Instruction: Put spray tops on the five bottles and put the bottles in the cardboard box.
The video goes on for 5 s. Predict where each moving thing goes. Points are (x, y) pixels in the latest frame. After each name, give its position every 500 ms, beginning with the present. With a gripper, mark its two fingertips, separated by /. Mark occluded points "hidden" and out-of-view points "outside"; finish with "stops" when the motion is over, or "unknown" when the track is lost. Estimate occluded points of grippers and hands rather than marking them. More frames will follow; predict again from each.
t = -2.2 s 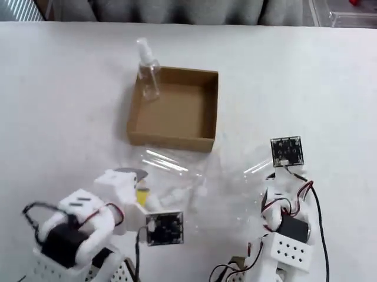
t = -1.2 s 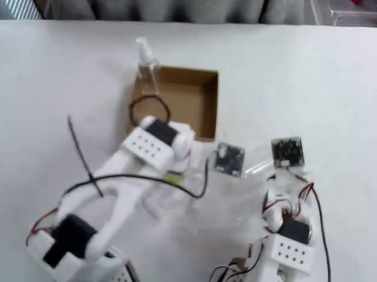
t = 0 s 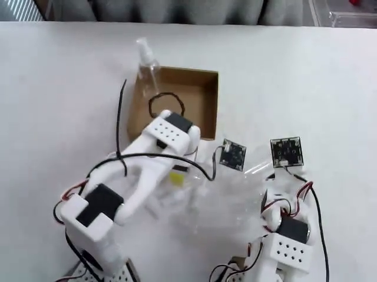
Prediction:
clear plastic bottle: (167, 170) (164, 172) (160, 175) (157, 174) (157, 175) (154, 176) (153, 179) (159, 180) (150, 166) (117, 158) (97, 157)
white spray top: (150, 203) (150, 203) (150, 203) (150, 203) (150, 203) (149, 204) (146, 208) (134, 220) stops
white spray top: (177, 194) (177, 194) (177, 194) (177, 194) (177, 194) (178, 195) (179, 199) (186, 213) stops
white spray top: (201, 191) (201, 191) (201, 191) (201, 191) (201, 191) (202, 192) (203, 194) (207, 199) stops
clear plastic bottle: (217, 220) (217, 220) (217, 220) (217, 220) (217, 220) (217, 220) (217, 224) (221, 240) (224, 249) stops
left gripper: (174, 163)/(180, 186) (172, 161)/(176, 180) (169, 157)/(175, 180) (162, 154)/(168, 179) (160, 155)/(166, 179) (160, 159)/(166, 182) (160, 163)/(166, 187) (166, 164)/(171, 196) (154, 149)/(165, 179) (115, 144)/(135, 168) (89, 145)/(116, 166)

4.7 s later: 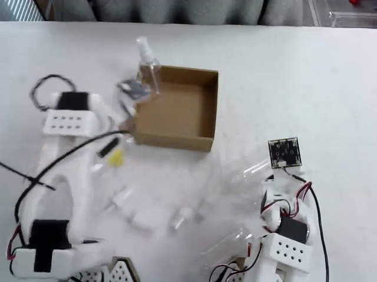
clear plastic bottle: (101, 157) (94, 157) (87, 157) (81, 157) (80, 157) (80, 157) (80, 157) (79, 155) (59, 144) (23, 145) (2, 156)
left gripper: (94, 145)/(120, 166) (85, 146)/(114, 166) (76, 147)/(107, 166) (68, 148)/(102, 166) (68, 149)/(105, 166) (68, 149)/(108, 165) (68, 149)/(107, 163) (66, 147)/(98, 159) (48, 138)/(76, 145) (15, 138)/(35, 143) (0, 147)/(9, 152)
right gripper: (269, 176)/(278, 175) (268, 176)/(278, 175) (268, 176)/(277, 175) (267, 176)/(277, 175) (267, 176)/(277, 175) (267, 176)/(277, 175) (267, 176)/(277, 175) (267, 176)/(277, 175) (259, 169)/(268, 167) (216, 166)/(225, 162) (155, 189)/(164, 180)

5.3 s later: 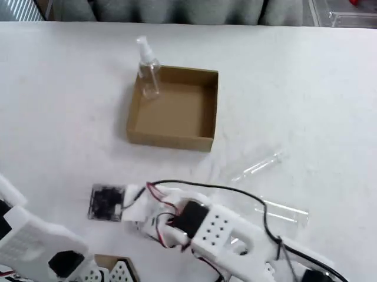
clear plastic bottle: hidden hidden hidden hidden (44, 122) (59, 133) (74, 145) (84, 152) stops
white spray top: hidden hidden hidden hidden (217, 139) (256, 151) (295, 163) (316, 169) (318, 170) stops
clear plastic bottle: (277, 211) (276, 213) (274, 226) stops
left gripper: outside outside outside outside (33, 118)/(61, 122) (49, 129)/(77, 133) (64, 140)/(94, 144) (74, 147)/(104, 150) (74, 147)/(104, 150) (74, 147)/(104, 151) (71, 149)/(102, 152)
right gripper: (131, 209)/(137, 195) (118, 210)/(127, 192) (115, 205)/(124, 193) (169, 174)/(179, 166) (223, 144)/(233, 138) (263, 156)/(274, 149) (303, 169)/(314, 159) (333, 174)/(346, 163) (345, 185)/(360, 176) (338, 186)/(351, 176) (332, 177)/(347, 168)

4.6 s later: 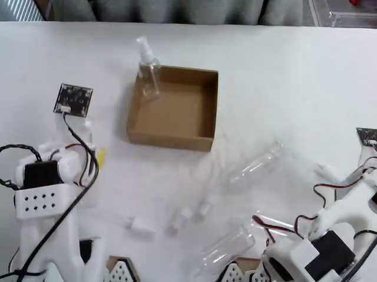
clear plastic bottle: (84, 152) (81, 154) (80, 154) (80, 154) (80, 154) (80, 154) (80, 154) (80, 154) (91, 153) (101, 153) (108, 143)
white spray top: (318, 170) (321, 169) (327, 155) (318, 130) (318, 130) (316, 130) (314, 128) (324, 115) (332, 78) (340, 41) (300, 66)
left gripper: (74, 147)/(104, 151) (71, 149)/(102, 153) (70, 149)/(101, 153) (70, 149)/(101, 153) (70, 149)/(101, 153) (70, 149)/(101, 153) (70, 149)/(101, 153) (70, 149)/(101, 153) (79, 139)/(112, 145) (87, 129)/(123, 138) (90, 117)/(128, 121)
right gripper: (336, 185)/(349, 175) (332, 175)/(346, 166) (338, 159)/(353, 155) (340, 129)/(355, 132) (336, 120)/(351, 129) (324, 120)/(341, 130) (320, 119)/(338, 128) (321, 113)/(340, 118) (322, 72)/(345, 77) (323, 32)/(350, 37) (283, 56)/(315, 61)

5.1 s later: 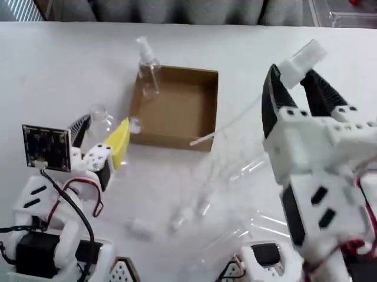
clear plastic bottle: (110, 141) (109, 148) (127, 166) (134, 173) (134, 173) (134, 173) (134, 173) (133, 174) (135, 175) (131, 164) (126, 151)
white spray top: (290, 74) (259, 72) (189, 102) (149, 73) (142, 72) (142, 92) (135, 127) (127, 146) (132, 149) (126, 138) (117, 123)
left gripper: (90, 115)/(128, 118) (87, 123)/(129, 129) (116, 139)/(151, 156) (126, 147)/(159, 164) (127, 147)/(160, 164) (127, 147)/(160, 165) (124, 148)/(160, 166) (122, 150)/(160, 167) (125, 149)/(162, 170) (118, 139)/(156, 156) (109, 126)/(148, 137)
right gripper: (273, 64)/(306, 69) (237, 69)/(280, 62) (168, 106)/(210, 85) (131, 76)/(168, 52) (124, 77)/(155, 52) (124, 96)/(153, 67) (123, 113)/(144, 86) (127, 116)/(136, 105) (132, 130)/(138, 124) (150, 139)/(156, 134) (171, 147)/(177, 143)

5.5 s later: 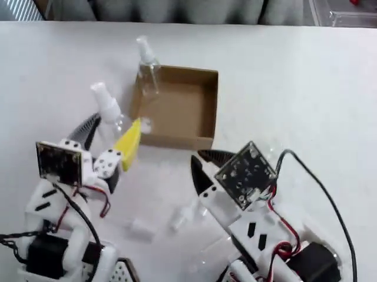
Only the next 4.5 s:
clear plastic bottle: (121, 137) (128, 119) (138, 120) (138, 115) (136, 107) (141, 97) (145, 100) stops
white spray top: (108, 108) (110, 86) (112, 85) (112, 90) (112, 95) (123, 81) (131, 81) (133, 79) (134, 77) (135, 74)
left gripper: (100, 113)/(140, 119) (104, 93)/(143, 95) (107, 94)/(149, 94) (105, 94)/(149, 93) (102, 92)/(147, 89) (112, 80)/(151, 80) (123, 83)/(157, 84) (127, 82)/(158, 83) (128, 79)/(158, 81) (129, 77)/(157, 78)
right gripper: (193, 155)/(198, 152) (168, 161)/(172, 156) (139, 161)/(143, 156) (147, 159)/(151, 155) (165, 157)/(170, 155) (192, 156)/(197, 155) (203, 151)/(209, 150) stops

